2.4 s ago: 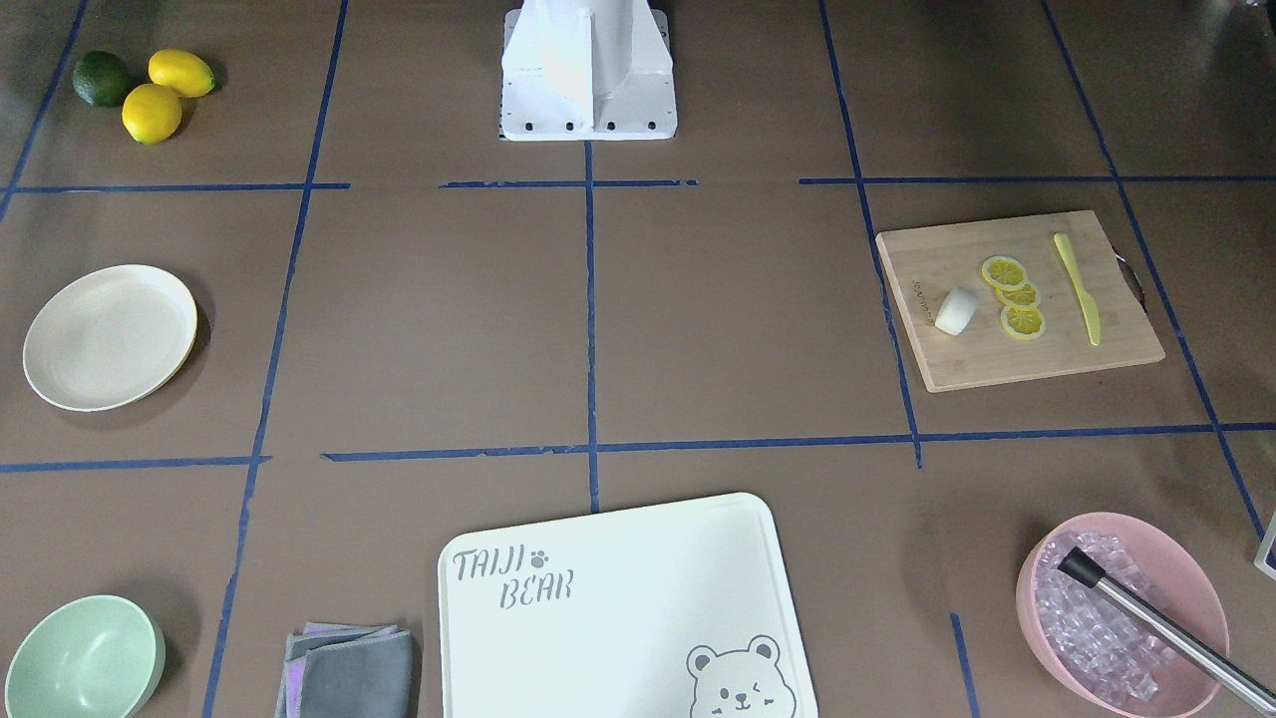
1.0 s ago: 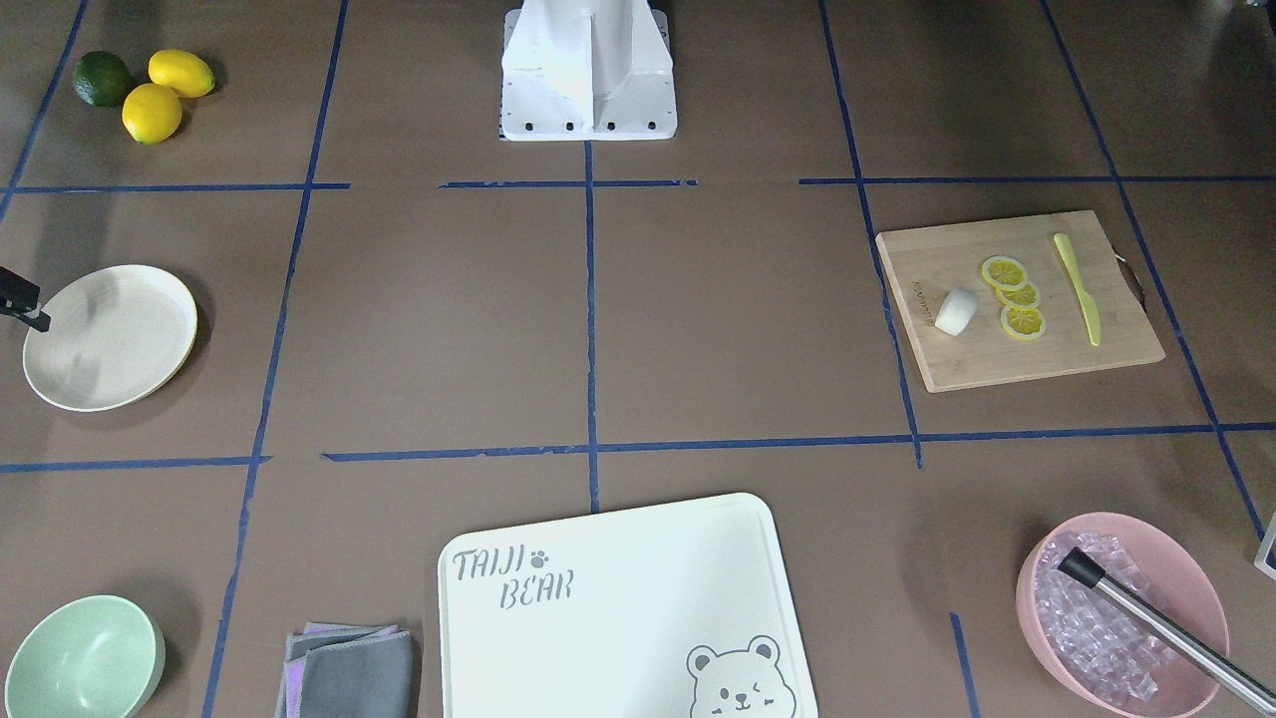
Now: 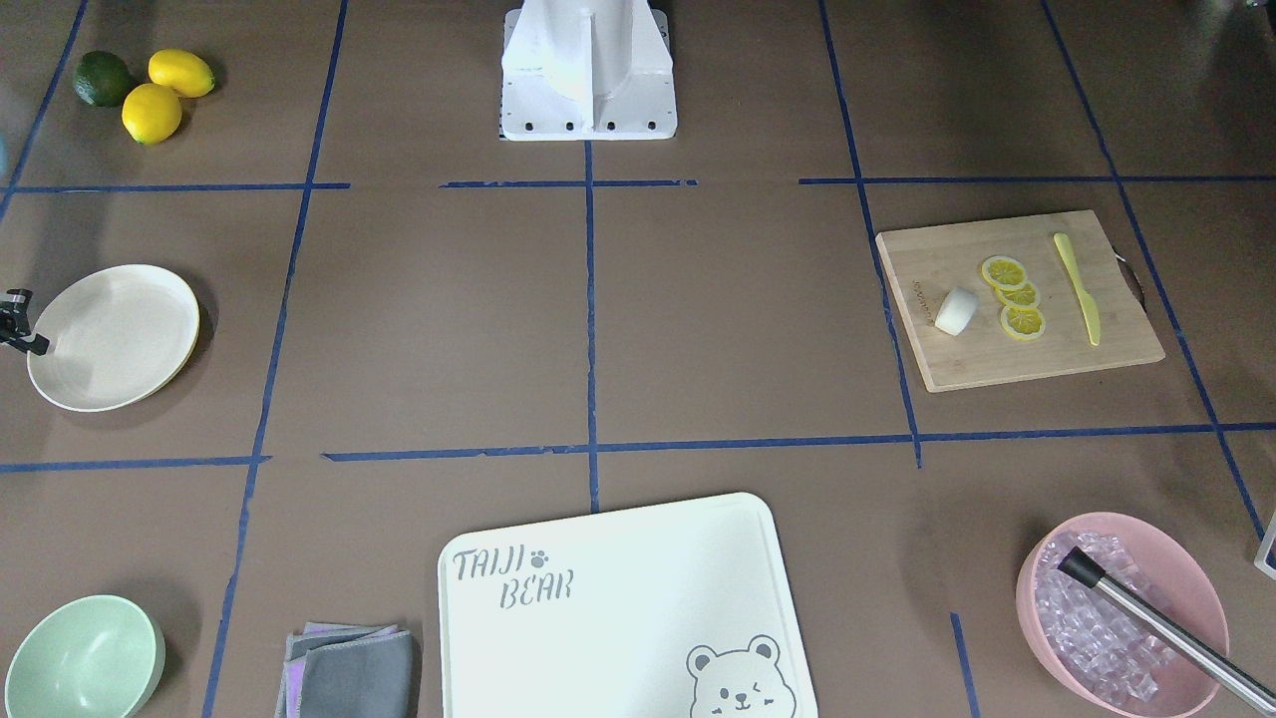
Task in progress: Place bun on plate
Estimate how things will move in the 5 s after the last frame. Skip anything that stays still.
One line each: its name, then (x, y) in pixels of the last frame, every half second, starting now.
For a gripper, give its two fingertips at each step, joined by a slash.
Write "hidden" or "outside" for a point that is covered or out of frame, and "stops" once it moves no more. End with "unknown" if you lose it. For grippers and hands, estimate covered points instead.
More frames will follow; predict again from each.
round white plate: (114, 337) (229, 331) (345, 325) (458, 329) (508, 329) (550, 329) (593, 329) stops
robot's left gripper: outside outside outside outside outside outside outside outside outside outside (1240, 324)/(1164, 301)
robot's right gripper: (46, 350)/(36, 352) (92, 351)/(89, 352) (273, 355)/(270, 357) (457, 347)/(454, 349) (522, 335)/(519, 336) (534, 335)/(514, 339) (434, 319)/(359, 330) (126, 300)/(34, 329) outside outside outside

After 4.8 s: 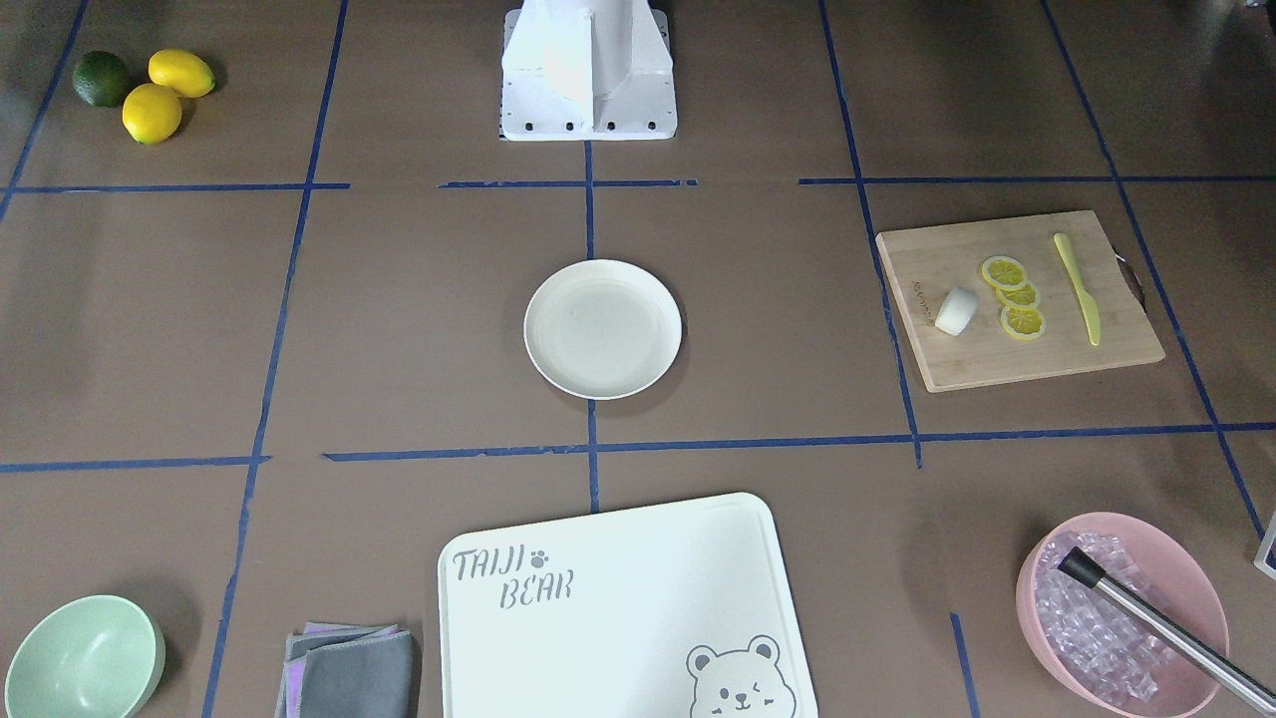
small white bun: (957, 311) (957, 311) (957, 311) (954, 312) (936, 316) (919, 321) (744, 319) (593, 317) stops
robot's left gripper: outside/(1241, 293) (1113, 322)/(1045, 301) (1010, 323)/(949, 294) (981, 318)/(923, 288) (958, 313)/(933, 300) (911, 320)/(895, 312) (728, 311)/(710, 308) (594, 311)/(576, 311) (603, 314)/(568, 312) (631, 324)/(563, 320) (737, 326)/(668, 313)

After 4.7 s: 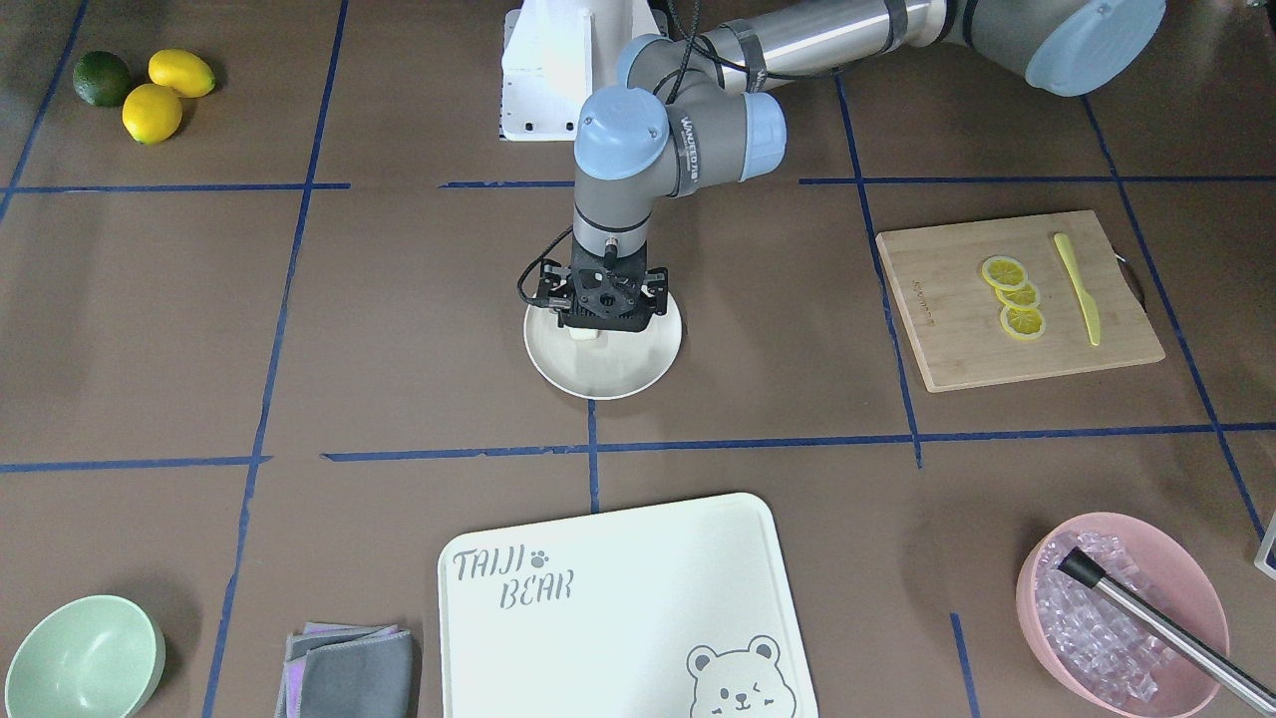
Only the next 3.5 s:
robot's left gripper: (646, 326)/(577, 320) (804, 332)/(736, 314) (1058, 328)/(986, 309) (1274, 284)/(1201, 270) outside outside outside outside

